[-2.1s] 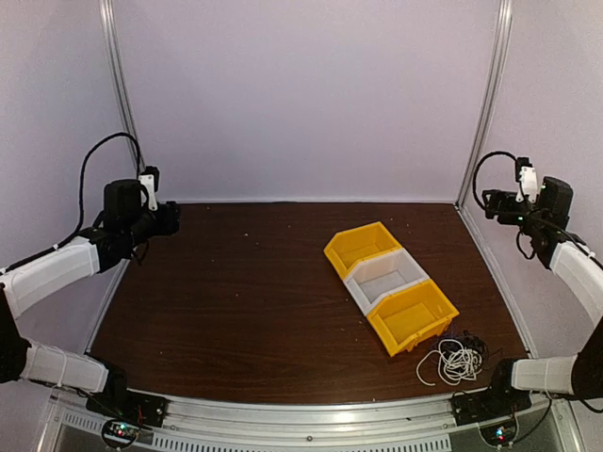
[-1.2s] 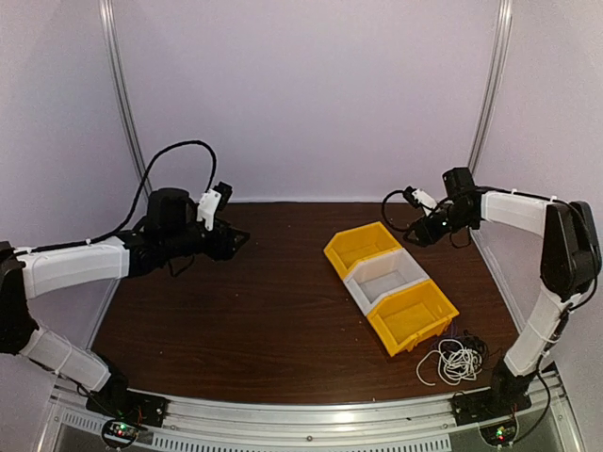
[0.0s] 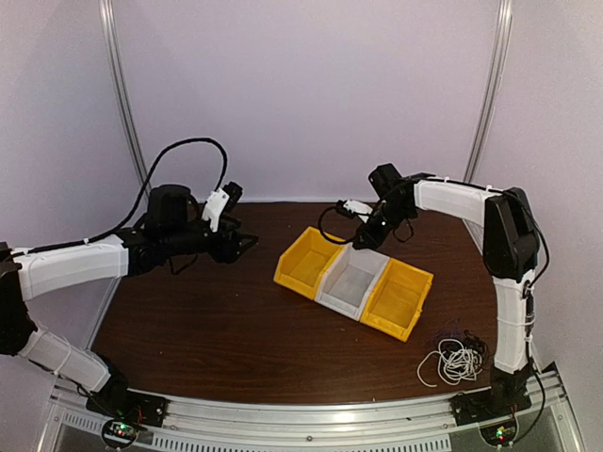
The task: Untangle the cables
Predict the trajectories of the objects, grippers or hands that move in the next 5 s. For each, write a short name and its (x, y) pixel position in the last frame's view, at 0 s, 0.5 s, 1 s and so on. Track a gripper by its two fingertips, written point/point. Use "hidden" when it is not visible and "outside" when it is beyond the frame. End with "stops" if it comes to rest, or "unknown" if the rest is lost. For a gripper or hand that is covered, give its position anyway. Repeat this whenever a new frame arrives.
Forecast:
joined yellow and white bins: (354, 282) (353, 282) (352, 282) (351, 282) (337, 276) (293, 259) (287, 257) stops
white cable: (454, 363) (454, 363) (454, 363) (454, 363) (454, 363) (454, 363) (454, 363) (452, 364) (448, 365) (371, 353) (316, 346)
thin black cable: (474, 349) (474, 349) (474, 349) (474, 349) (474, 349) (474, 349) (474, 349) (472, 349) (466, 349) (381, 331) (328, 324)
flat black cable: (468, 349) (468, 349) (468, 349) (468, 349) (468, 349) (468, 349) (468, 349) (465, 349) (458, 348) (364, 329) (311, 321)
thin purple cable: (449, 337) (449, 337) (449, 337) (449, 337) (449, 337) (449, 337) (449, 337) (448, 338) (443, 339) (354, 323) (300, 318)
robot's left gripper: (242, 225)/(258, 240) (282, 237)/(300, 251) (321, 253)/(343, 263) (328, 261)/(341, 266) (317, 257)/(324, 258) (264, 246)/(271, 246) (254, 225)/(279, 225) (287, 246)/(312, 257) (282, 249)/(307, 259) (254, 224)/(282, 232) (239, 241)/(266, 253)
robot's right gripper: (357, 247)/(359, 244) (426, 231)/(439, 219) (441, 233)/(456, 225) (440, 235)/(455, 226) (440, 236)/(455, 227) (439, 239)/(453, 230) (448, 251)/(465, 228) (482, 349)/(484, 312) (474, 365)/(465, 339) (375, 334)/(370, 320) (356, 332)/(346, 301)

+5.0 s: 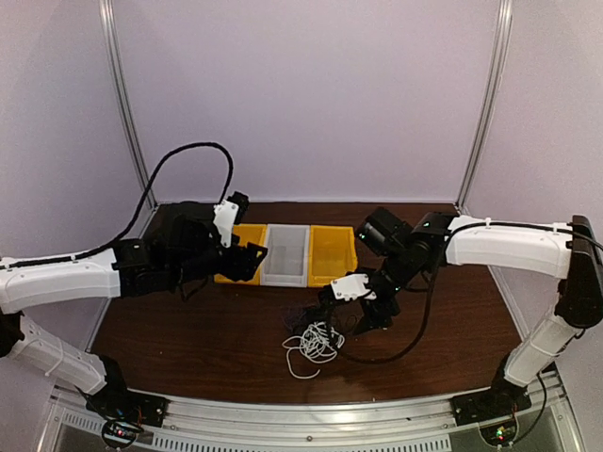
white cable: (316, 346) (317, 346) (318, 348) (319, 350) (319, 352) (320, 352) (321, 353) (323, 355) (326, 351) stops
thin black cable: (328, 324) (328, 324) (327, 324) (326, 325) (325, 323) (325, 315) (327, 289) (338, 248) (382, 179) (407, 152) (433, 123)
robot's left gripper: (239, 241)/(266, 253) (291, 296)/(307, 316) (321, 310)/(332, 328) (312, 306)/(324, 327) (296, 293)/(312, 313) (302, 304)/(314, 327) (329, 292)/(342, 312) (332, 301)/(338, 309) (320, 309)/(326, 316) (318, 314)/(324, 321) (316, 316)/(323, 324)
robot's right gripper: (356, 332)/(346, 301) (387, 308)/(388, 286) (382, 320)/(383, 295) (368, 335)/(365, 310) (343, 327)/(342, 318) (339, 288)/(339, 288) (335, 265)/(335, 265) (353, 197)/(353, 197) (420, 93)/(420, 93) (446, 67)/(446, 67) (466, 41)/(466, 41)

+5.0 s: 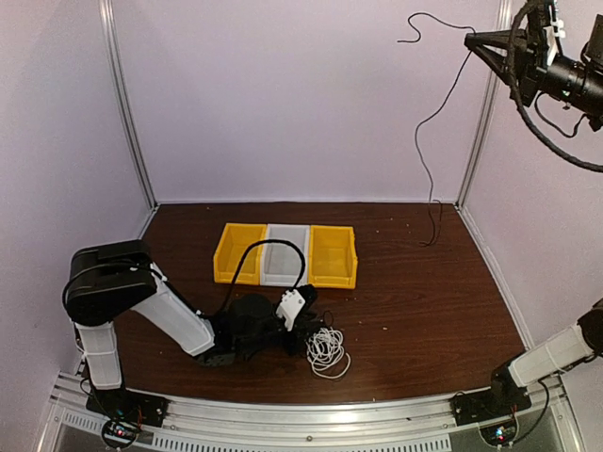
thin black cable: (433, 122) (407, 185) (399, 201) (390, 217) (390, 220) (389, 224) (389, 223) (384, 220) (344, 238) (293, 226) (267, 221)
robot's left gripper: (316, 316)/(323, 324) (325, 294)/(340, 312) (361, 240)/(381, 256) (376, 258)/(393, 271) (371, 238)/(382, 243) (380, 238)/(387, 243) (386, 237)/(390, 239) (373, 227)/(373, 227) (355, 174)/(355, 174) (296, 172)/(297, 172) (241, 175)/(241, 175)
robot's right gripper: (466, 41)/(466, 41) (436, 127)/(436, 127) (421, 150)/(421, 150) (421, 158)/(421, 158) (419, 162)/(419, 162) (417, 168)/(417, 168) (417, 168)/(417, 168) (431, 170)/(432, 167) (436, 236)/(444, 226) (433, 248)/(441, 237) (433, 248)/(442, 236)

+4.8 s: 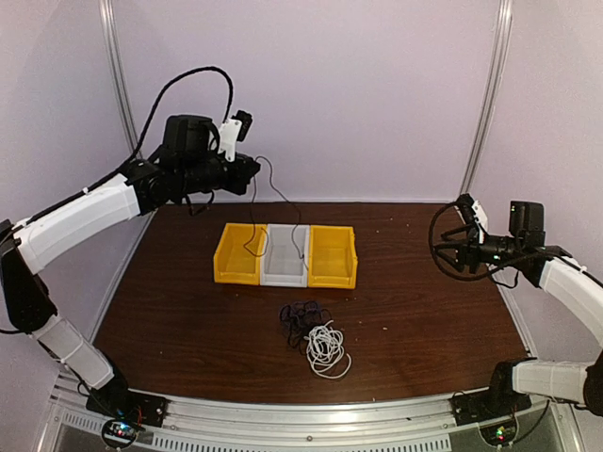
thin black cable: (273, 215) (259, 230) (245, 243) (236, 240) (241, 247) (241, 250) (241, 252) stops
robot's left gripper: (258, 168)/(258, 168) (232, 190)/(232, 190) (230, 198)/(230, 198) (223, 194)/(224, 194) (234, 210)/(234, 210) (238, 237)/(238, 237) (242, 243)/(243, 243) (243, 237)/(243, 237) (243, 238)/(243, 238) (229, 226)/(245, 227) (224, 238)/(236, 239)

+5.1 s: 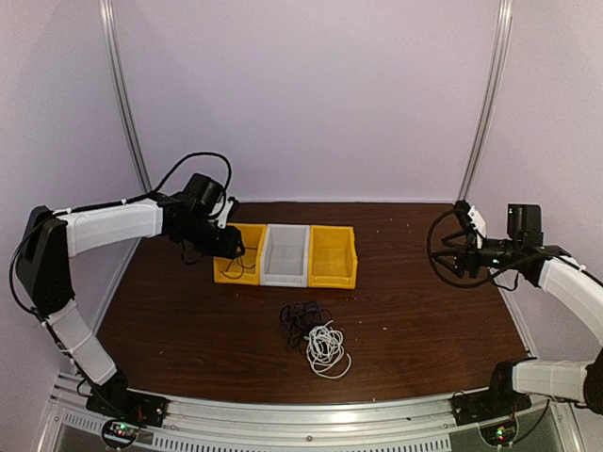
robot's left gripper: (228, 250)/(243, 252) (232, 259)/(246, 258) (247, 245)/(247, 245) (248, 261)/(248, 261) (242, 258)/(246, 258) (227, 235)/(245, 236) (225, 220)/(237, 221) (264, 263)/(278, 270) (262, 293)/(275, 299) (274, 307)/(283, 310) (285, 311)/(291, 313)
robot's right gripper: (433, 255)/(442, 241) (433, 256)/(442, 241) (433, 256)/(442, 242) (433, 257)/(442, 243) (432, 258)/(441, 244) (432, 259)/(441, 245) (424, 259)/(431, 247) (365, 279)/(366, 264) (339, 298)/(339, 284) (346, 302)/(346, 285) (347, 305)/(347, 288)

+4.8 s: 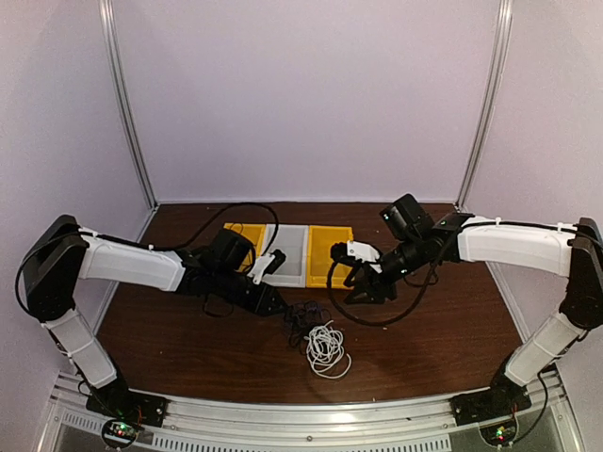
white cable: (327, 349) (327, 349) (327, 349) (327, 349) (327, 349) (324, 346) (261, 327) (202, 309) (255, 315) (300, 326) (306, 337)
flat black cable: (304, 323) (305, 323) (304, 317) (301, 312) (295, 299) (273, 252) (230, 210) (207, 191) (234, 176) (253, 187) (227, 172)
robot's left gripper: (280, 307)/(287, 310) (289, 312)/(295, 314) (295, 310)/(295, 310) (295, 276)/(295, 276) (290, 258)/(290, 258) (262, 214)/(262, 214) (177, 84)/(177, 84) (208, 132)/(208, 132) (222, 58)/(222, 57) (253, 133)/(253, 133) (217, 92)/(217, 92)
robot's right gripper: (346, 303)/(346, 286) (347, 306)/(347, 289) (341, 303)/(342, 283) (309, 296)/(312, 279) (299, 295)/(300, 292) (300, 293)/(300, 293) (313, 316)/(314, 307) (293, 290)/(293, 273) (275, 283)/(275, 263) (275, 300)/(277, 279) (280, 326)/(282, 314)

